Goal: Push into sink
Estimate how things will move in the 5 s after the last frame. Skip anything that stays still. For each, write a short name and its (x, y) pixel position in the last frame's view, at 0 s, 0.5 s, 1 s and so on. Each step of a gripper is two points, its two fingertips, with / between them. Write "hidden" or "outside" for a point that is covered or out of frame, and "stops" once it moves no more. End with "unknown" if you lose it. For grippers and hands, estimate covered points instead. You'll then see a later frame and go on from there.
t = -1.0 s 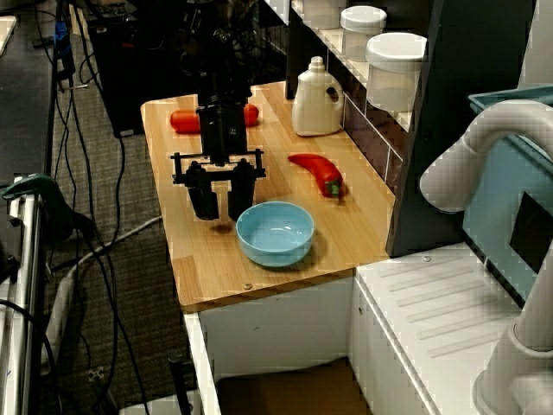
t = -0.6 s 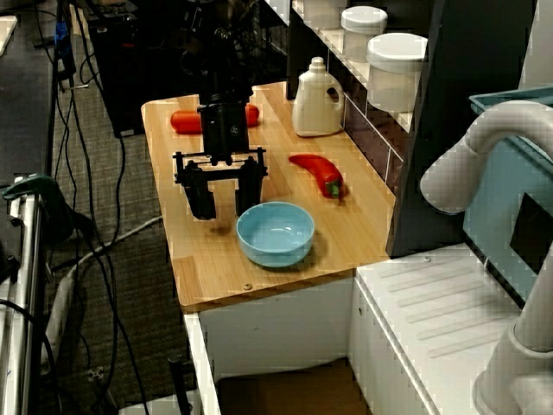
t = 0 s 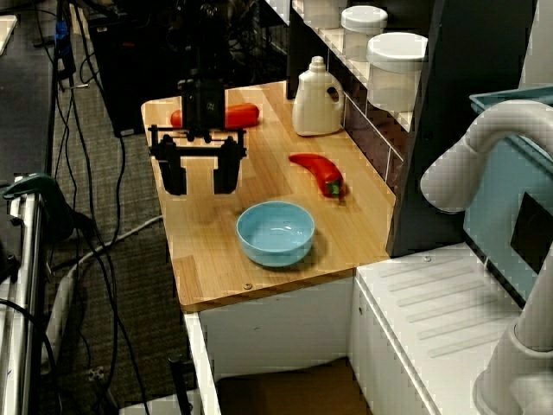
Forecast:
light blue bowl: (275, 233) (275, 233) (275, 233) (275, 233) (275, 233) (275, 233) (275, 233) (275, 233) (275, 233) (276, 237) (279, 258)
black robot gripper: (178, 193)/(223, 191) (179, 176)/(226, 172) (183, 164)/(231, 158) (182, 132)/(232, 125) (190, 103)/(238, 95) (197, 108)/(242, 99) (207, 156)/(243, 150) (235, 182)/(250, 181) (259, 191)/(269, 191) (262, 209)/(272, 210) (256, 227)/(265, 228)

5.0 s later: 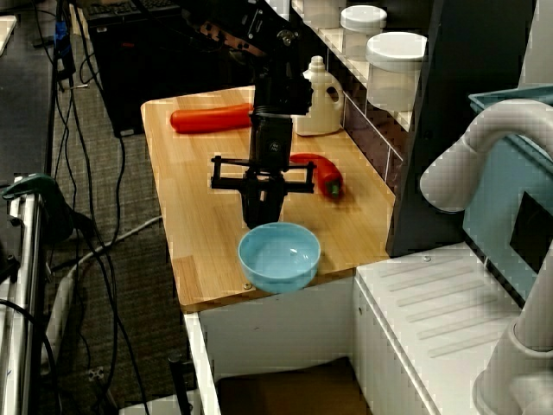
light blue bowl: (279, 258) (283, 265) (283, 265) (283, 265) (283, 265) (300, 310) (318, 355) (333, 391) stops
black robot gripper: (256, 227)/(265, 228) (257, 231)/(267, 232) (260, 218)/(270, 219) (264, 205)/(273, 206) (264, 218)/(273, 219) (264, 232)/(281, 235) (265, 246)/(290, 251) (265, 257)/(297, 264) (260, 257)/(301, 265) stops

